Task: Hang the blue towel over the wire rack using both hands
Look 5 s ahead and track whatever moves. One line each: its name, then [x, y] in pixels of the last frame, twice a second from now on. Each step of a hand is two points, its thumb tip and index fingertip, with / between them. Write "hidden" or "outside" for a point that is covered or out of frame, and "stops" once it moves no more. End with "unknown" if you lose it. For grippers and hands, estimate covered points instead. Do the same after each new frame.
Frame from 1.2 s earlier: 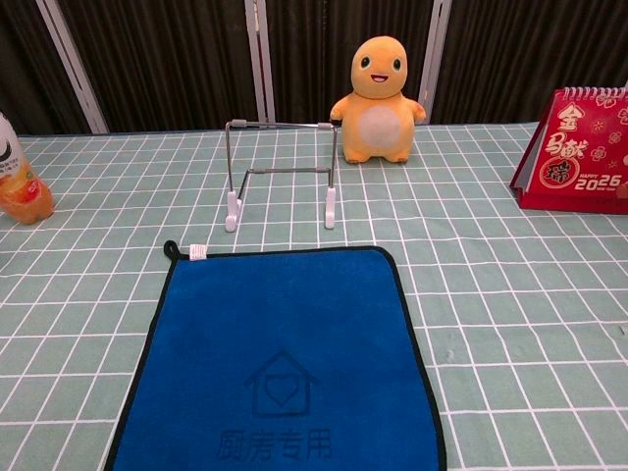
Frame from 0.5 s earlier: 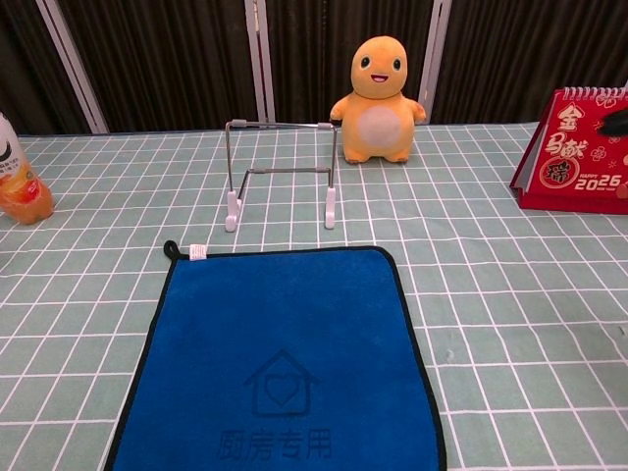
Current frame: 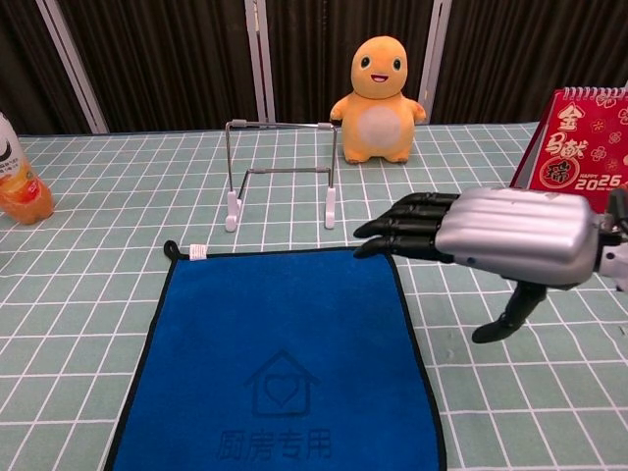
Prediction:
blue towel: [280, 365] [280, 365] [279, 365] [275, 365] [269, 364] [267, 364] [264, 364] [264, 364] [265, 364] [268, 363] [274, 351]
left robot hand: outside outside outside outside outside [0, 263]/[42, 210] [100, 337]/[138, 292] [132, 352]/[170, 310] [151, 356]/[183, 321] [168, 342]/[187, 325] [178, 307]/[192, 298]
right robot hand: [474, 338]/[354, 255] [437, 357]/[322, 292] [410, 355]/[305, 299] [387, 342]/[322, 312] [364, 327]/[347, 330] [360, 329]/[342, 332] [353, 326]/[334, 329] [354, 327]/[335, 331] [357, 326]/[338, 330] [356, 326]/[337, 331] [357, 296]/[336, 298]

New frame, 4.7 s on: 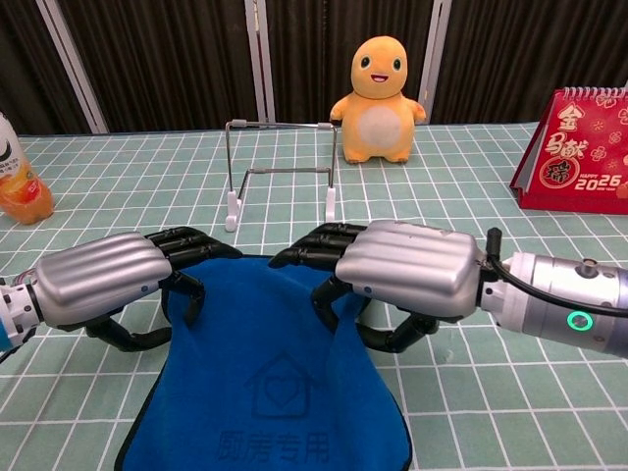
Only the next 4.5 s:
blue towel: [269, 362] [277, 343] [284, 217] [281, 91] [285, 70] [294, 108] [298, 141] [297, 156] [286, 168] [286, 168]
left robot hand: [175, 333]/[188, 325] [180, 290]/[195, 281] [183, 164]/[198, 148] [185, 37]/[200, 28] [191, 18]/[202, 3] [193, 67]/[205, 44] [194, 111]/[207, 89] [194, 130]/[210, 96] [175, 142]/[197, 48] [122, 126]/[135, 21]
right robot hand: [355, 327]/[336, 332] [359, 276]/[336, 276] [362, 130]/[338, 110] [364, 19]/[341, 6] [374, 14]/[355, 0] [388, 62]/[367, 41] [396, 103]/[373, 84] [395, 119]/[371, 89] [399, 132]/[364, 51] [435, 110]/[397, 5]

